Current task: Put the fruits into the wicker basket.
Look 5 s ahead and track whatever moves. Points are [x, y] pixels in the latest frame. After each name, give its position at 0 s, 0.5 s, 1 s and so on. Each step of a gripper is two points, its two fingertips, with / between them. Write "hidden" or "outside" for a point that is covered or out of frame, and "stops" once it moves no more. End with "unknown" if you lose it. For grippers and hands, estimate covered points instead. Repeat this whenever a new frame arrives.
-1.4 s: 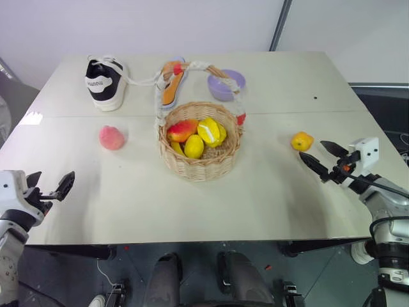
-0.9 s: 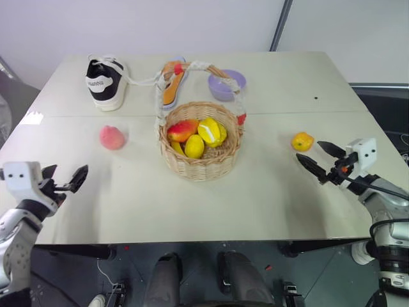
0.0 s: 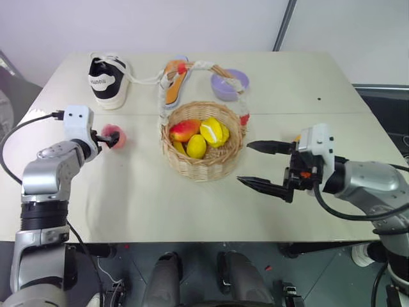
pink peach: [112, 138] [112, 138] [107, 131] [190, 132] [200, 140] [209, 147] [214, 152] [214, 152] [214, 152] [214, 147] [307, 124]
yellow-red apple: [302, 141] [302, 141] [302, 141] [302, 141] [291, 141] [280, 140] [243, 139] [219, 136] [200, 134] [205, 126] [312, 97]
wicker basket: [201, 136] [201, 136] [201, 136] [201, 136] [200, 136] [199, 136] [196, 136] [196, 136] [196, 136] [201, 127] [302, 102]
red-orange mango: [182, 130] [182, 130] [182, 130] [182, 130] [181, 130] [180, 130] [179, 130] [179, 130] [179, 130] [181, 125] [286, 95]
yellow lemon: [194, 147] [194, 147] [194, 147] [194, 147] [193, 147] [192, 147] [191, 147] [191, 147] [191, 147] [192, 141] [289, 111]
yellow starfruit with white stripe: [212, 132] [212, 132] [212, 132] [212, 132] [210, 132] [209, 131] [208, 131] [208, 131] [208, 131] [213, 129] [315, 110]
yellow banana: [178, 150] [178, 150] [178, 150] [178, 150] [177, 150] [176, 150] [176, 150] [176, 150] [176, 150] hidden [275, 107]
left gripper: [96, 131]/[118, 133] [102, 134]/[123, 137] [99, 126]/[123, 137] [185, 116]/[208, 136] [173, 119]/[194, 140] [160, 122]/[179, 143] [144, 128]/[162, 149] [147, 129]/[165, 151] [153, 130]/[171, 152] [157, 136]/[175, 157] [167, 130]/[185, 152]
right gripper: [236, 177]/[246, 145] [233, 178]/[242, 143] [241, 169]/[252, 134] [265, 151]/[283, 128] [264, 149]/[280, 128] [263, 148]/[277, 129] [237, 149]/[250, 127] [233, 140]/[251, 120] [229, 125]/[252, 111] [235, 116]/[242, 114] [340, 103]/[346, 100]

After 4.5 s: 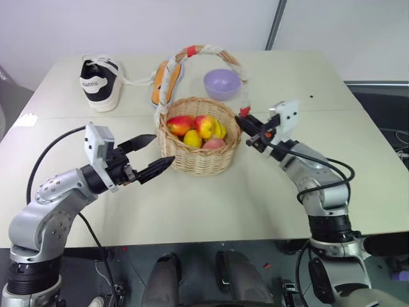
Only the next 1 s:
pink peach: [214, 147] [307, 124] [310, 129]
yellow-red apple: [205, 126] [312, 97] [306, 101]
wicker basket: [201, 127] [302, 102] [304, 108]
red-orange mango: [181, 125] [286, 95] [286, 102]
yellow lemon: [192, 141] [289, 111] [290, 117]
yellow starfruit with white stripe: [213, 129] [315, 110] [315, 114]
left gripper: [157, 136]/[175, 157] [167, 130]/[185, 152] [147, 133]/[167, 149]
right gripper: [235, 116]/[242, 114] [340, 103]/[346, 100] [351, 119]/[378, 118]

